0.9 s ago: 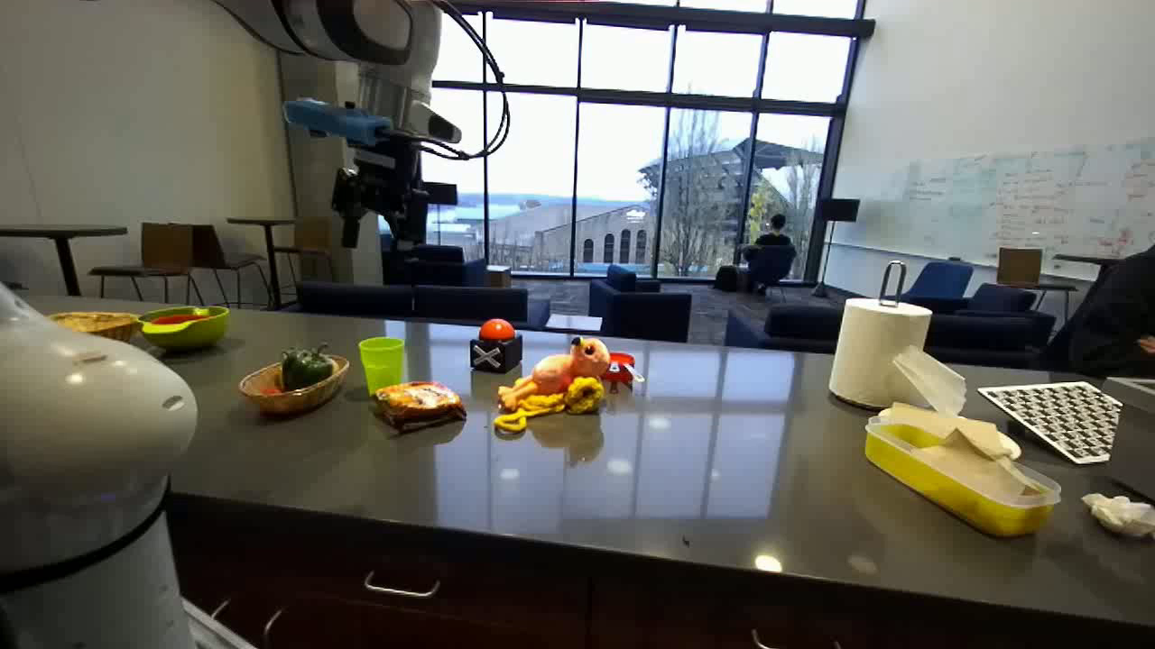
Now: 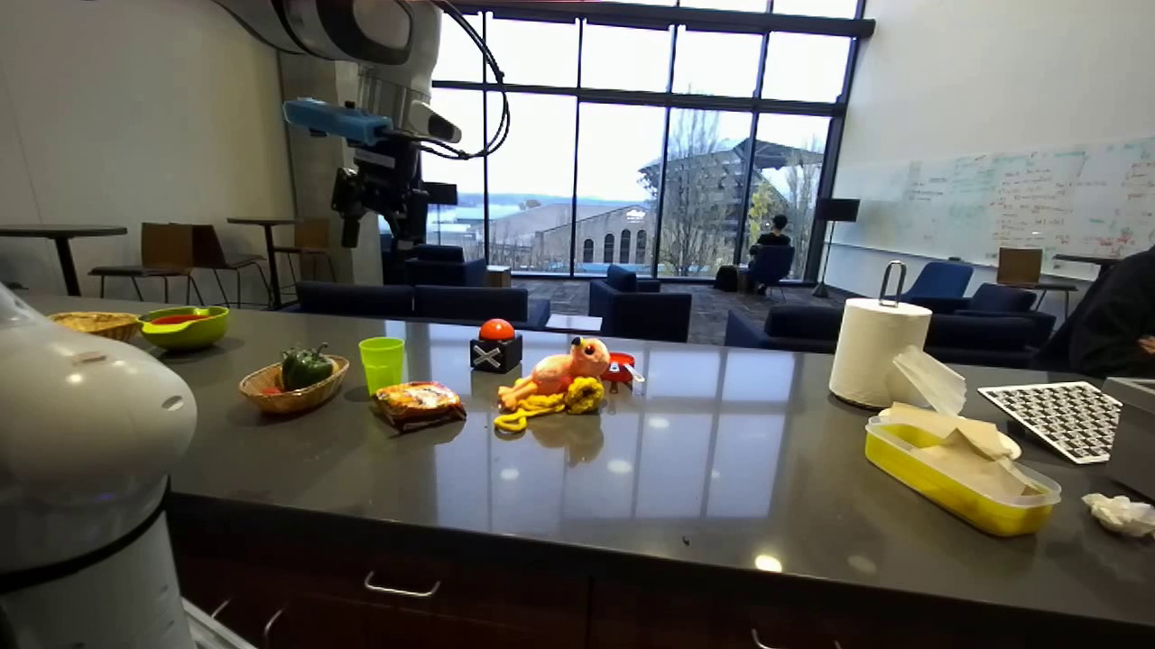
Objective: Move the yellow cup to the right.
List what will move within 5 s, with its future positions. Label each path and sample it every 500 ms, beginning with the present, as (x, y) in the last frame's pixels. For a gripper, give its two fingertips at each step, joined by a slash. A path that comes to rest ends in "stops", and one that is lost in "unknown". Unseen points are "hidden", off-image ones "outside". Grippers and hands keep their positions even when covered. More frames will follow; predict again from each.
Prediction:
yellow-green plastic cup: (383, 366) (383, 366) (383, 366) (383, 366) (383, 366) (383, 366) (384, 365) (393, 359) (401, 353) (420, 343) (449, 327)
black robot gripper: (348, 247)/(408, 252) (356, 269)/(414, 275) (364, 291)/(420, 296) (375, 310)/(426, 316) (385, 328)/(431, 336) (389, 343)/(429, 351) (393, 354)/(428, 363) (403, 348)/(427, 355) (413, 342)/(426, 347) (432, 332)/(439, 335) (461, 316)/(468, 319)

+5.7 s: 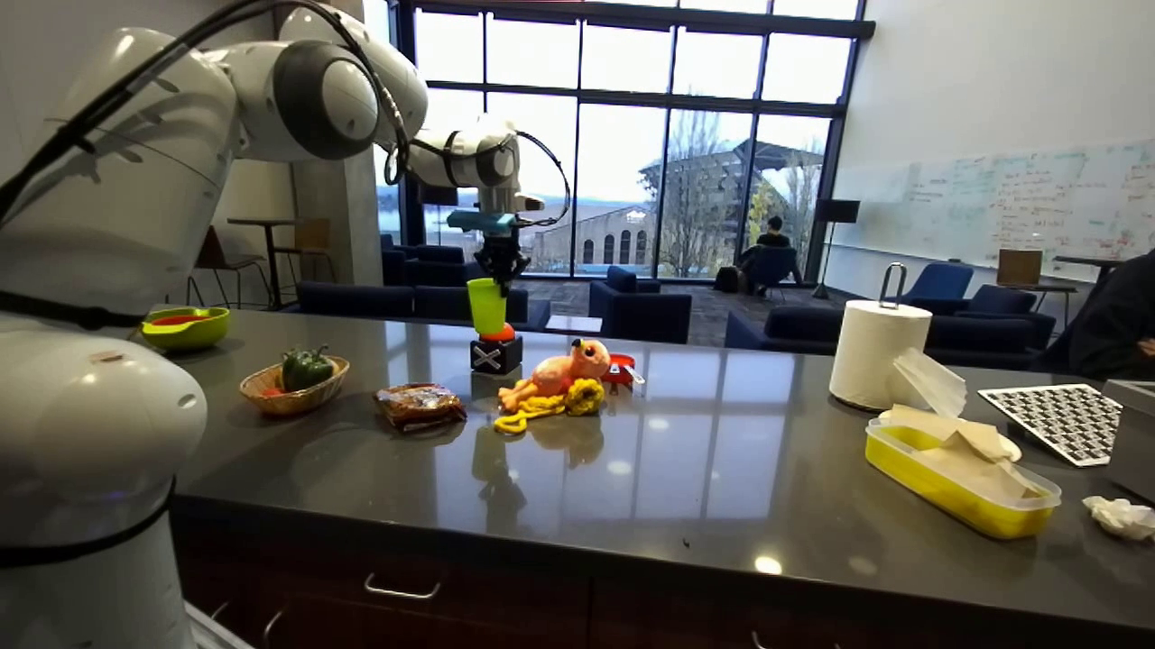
yellow-green plastic cup: (487, 306) (504, 314) (522, 321) (527, 334) (535, 342) (540, 350) stops
black robot gripper: (500, 296)/(505, 297) (517, 304)/(522, 306) (534, 312)/(540, 314) (540, 325)/(546, 327) (547, 333)/(553, 335) (552, 341)/(558, 343) (548, 342)/(562, 345) (544, 341)/(565, 347) (532, 320)/(563, 327) (517, 303)/(555, 310) (494, 302)/(533, 309)

